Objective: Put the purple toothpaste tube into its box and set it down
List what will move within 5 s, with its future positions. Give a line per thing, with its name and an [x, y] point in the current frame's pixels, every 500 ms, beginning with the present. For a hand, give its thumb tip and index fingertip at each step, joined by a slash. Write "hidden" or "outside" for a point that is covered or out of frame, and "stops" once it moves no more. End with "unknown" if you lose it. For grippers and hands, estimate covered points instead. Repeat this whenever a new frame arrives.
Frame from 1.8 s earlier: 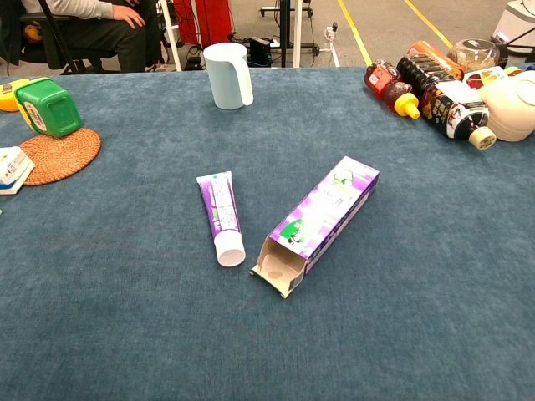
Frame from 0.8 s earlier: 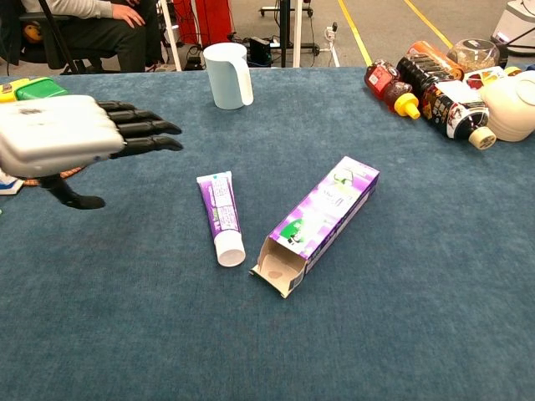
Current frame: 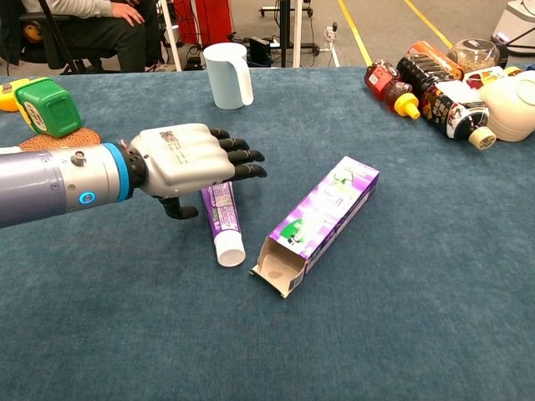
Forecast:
purple toothpaste tube: [222, 219] [222, 219] [225, 217] [151, 146] [50, 72] [6, 47] [3, 54] [1, 56] [1, 60] [30, 72] [78, 86]
purple toothpaste box: [318, 221] [318, 221] [318, 221] [318, 221] [318, 221] [318, 221] [318, 221] [334, 227] [347, 191] [361, 151] [380, 129]
left robot hand: [198, 213]/[267, 174] [208, 219]/[252, 200] [212, 215]/[230, 198] [144, 152]/[157, 133] [84, 107]/[94, 86] outside outside outside outside outside [70, 96]/[82, 74]
right robot hand: outside outside outside outside outside [465, 225]/[370, 157] [408, 233]/[315, 177] [377, 241]/[314, 203] [364, 208]/[331, 176] [370, 172]/[350, 134] [384, 151]/[373, 109]

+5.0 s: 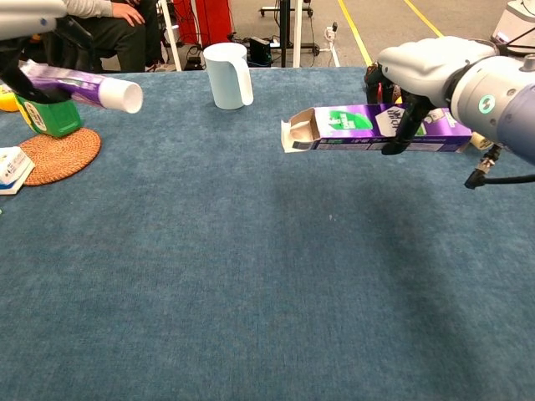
purple toothpaste tube: [78, 86] [166, 115] [193, 121] [218, 131] [230, 132] [256, 126] [261, 110] [259, 92] [286, 58] [327, 25] hidden
purple toothpaste box: [380, 129] [373, 129] [365, 138] [357, 140] [358, 138] [359, 137] [357, 129] [354, 119] [374, 98] [378, 67] [406, 41]
left robot hand: [70, 96]/[82, 74] [162, 123]/[171, 100] [190, 129]/[198, 108] [215, 140]/[223, 118] [228, 143]/[235, 118] [246, 141]/[252, 114] [248, 126]/[264, 72] [247, 107]/[274, 21] [192, 37]/[205, 0] outside outside
right robot hand: [384, 151]/[373, 109] [374, 152]/[368, 108] [368, 160]/[360, 116] [361, 163]/[354, 118] [362, 161]/[356, 115] [361, 160]/[357, 114] [357, 152]/[356, 106] [354, 142]/[354, 96] [373, 122]/[377, 78] [375, 92]/[386, 49] [392, 52]/[410, 17]

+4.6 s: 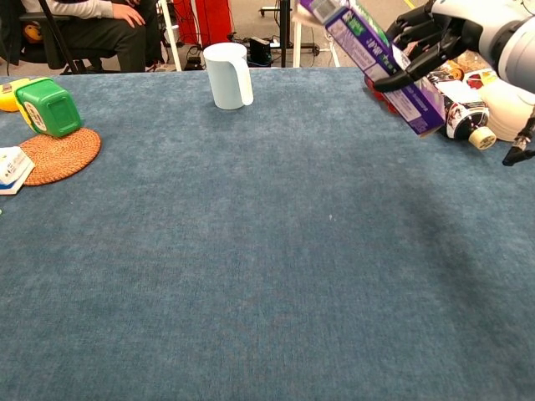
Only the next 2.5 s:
purple toothpaste box: [378, 60] [413, 36] [423, 58] [445, 128] [442, 174] [434, 186]
right robot hand: [374, 86]/[387, 43] [396, 44]/[416, 11] [412, 71]/[426, 29] [443, 146]/[432, 107] [447, 190]/[412, 132] [481, 176]/[437, 94]

